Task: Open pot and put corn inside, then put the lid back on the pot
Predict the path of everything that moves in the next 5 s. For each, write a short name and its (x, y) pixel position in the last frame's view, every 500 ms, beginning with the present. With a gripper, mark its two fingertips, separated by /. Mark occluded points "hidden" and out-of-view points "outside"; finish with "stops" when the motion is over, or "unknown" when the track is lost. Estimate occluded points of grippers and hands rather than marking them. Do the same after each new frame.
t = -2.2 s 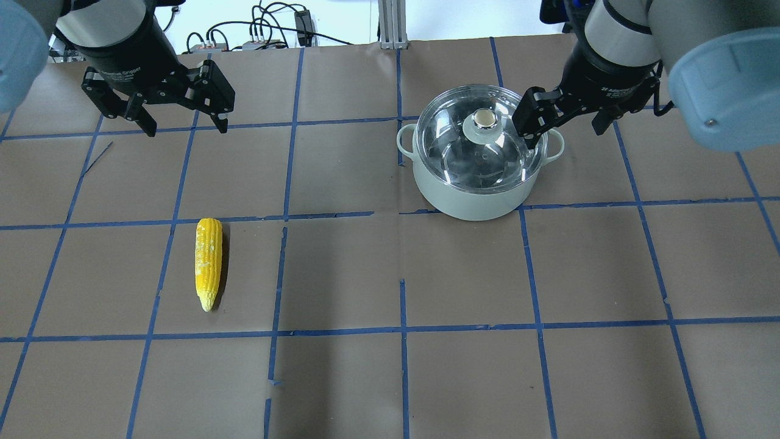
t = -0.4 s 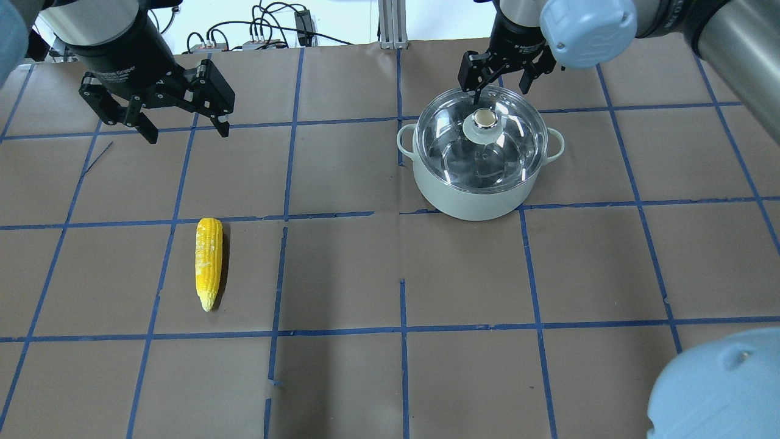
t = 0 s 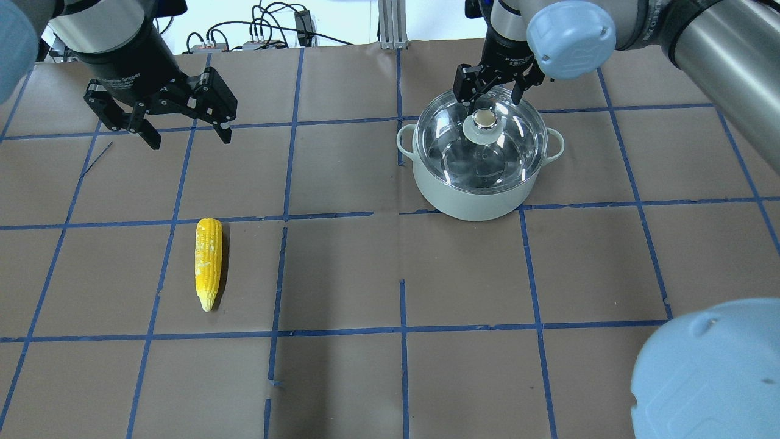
yellow corn cob: (208, 262) (208, 262) (208, 262) (208, 262) (208, 262) (208, 262) (208, 262) (208, 262) (208, 262) (208, 262) (229, 240)
glass pot lid: (480, 138) (480, 138) (480, 138) (485, 135) (492, 131) (523, 150) (558, 171) (560, 177) (561, 182) stops
robot's left gripper: (161, 143)/(226, 137) (160, 141)/(225, 135) (157, 139)/(222, 133) (151, 138)/(216, 131) (148, 135)/(214, 128) (139, 146)/(201, 142) (143, 191)/(193, 186) (172, 220)/(216, 216) (185, 239)/(226, 235) (194, 244)/(222, 241) (216, 219)/(228, 218)
robot's right gripper: (470, 110)/(513, 101) (465, 116)/(506, 107) (464, 121)/(501, 111) (470, 121)/(495, 115) (478, 111)/(503, 105) (516, 110)/(546, 102) (544, 146)/(577, 139) (547, 155)/(580, 149) (547, 160)/(580, 153) stops

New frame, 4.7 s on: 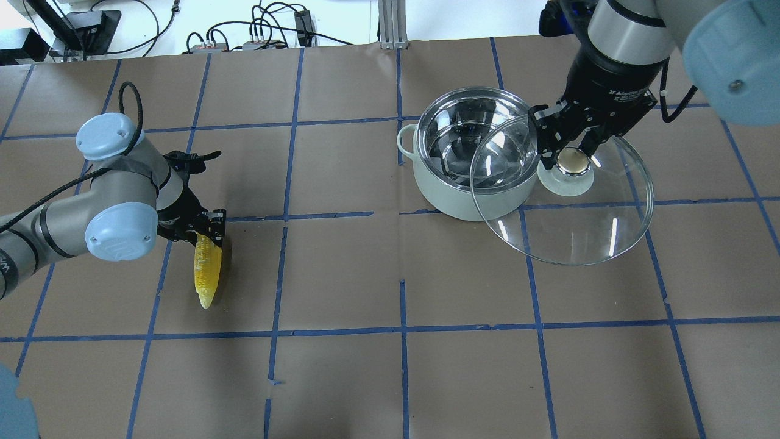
yellow corn cob: (207, 260) (249, 228) (329, 186) (379, 159) (429, 132) (443, 130) (452, 130) (489, 150) stops
glass pot lid: (562, 188) (562, 188) (562, 188) (562, 188) (562, 188) (562, 188) (562, 188) (562, 186) (559, 173) (521, 133) (491, 125)
robot's left gripper: (198, 241)/(217, 238) (240, 202)/(252, 200) (322, 159)/(334, 157) (378, 122)/(391, 120) (419, 103)/(431, 101) (433, 103)/(447, 101) (423, 104)/(457, 99) (364, 84)/(414, 81) (249, 93)/(302, 92) (151, 139)/(211, 138) (139, 128)/(204, 125)
robot's right gripper: (547, 163)/(579, 156) (546, 164)/(579, 157) (547, 164)/(579, 157) (547, 164)/(579, 157) (547, 164)/(579, 157) (547, 164)/(579, 157) (547, 164)/(579, 157) (547, 163)/(580, 156) (545, 147)/(577, 140) (510, 110)/(539, 103) (469, 97)/(495, 90)

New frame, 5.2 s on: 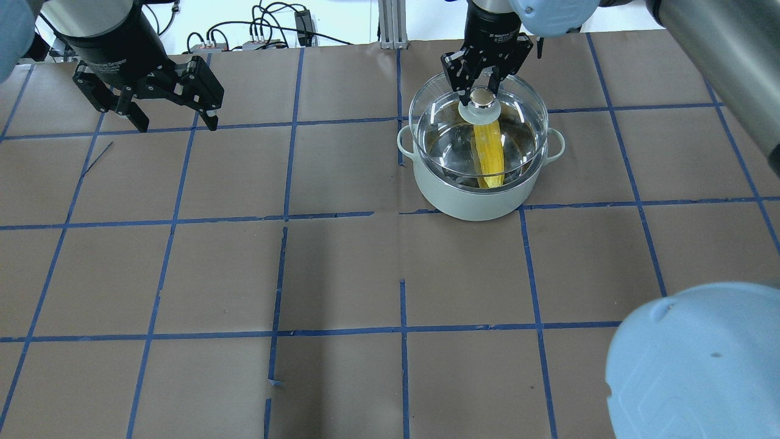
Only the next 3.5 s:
robot's right gripper: (466, 102)/(491, 95) (469, 112)/(493, 105) (469, 116)/(493, 110) (469, 117)/(493, 110) (465, 116)/(495, 107) (472, 104)/(507, 95) (510, 108)/(551, 96) (534, 141)/(579, 129)

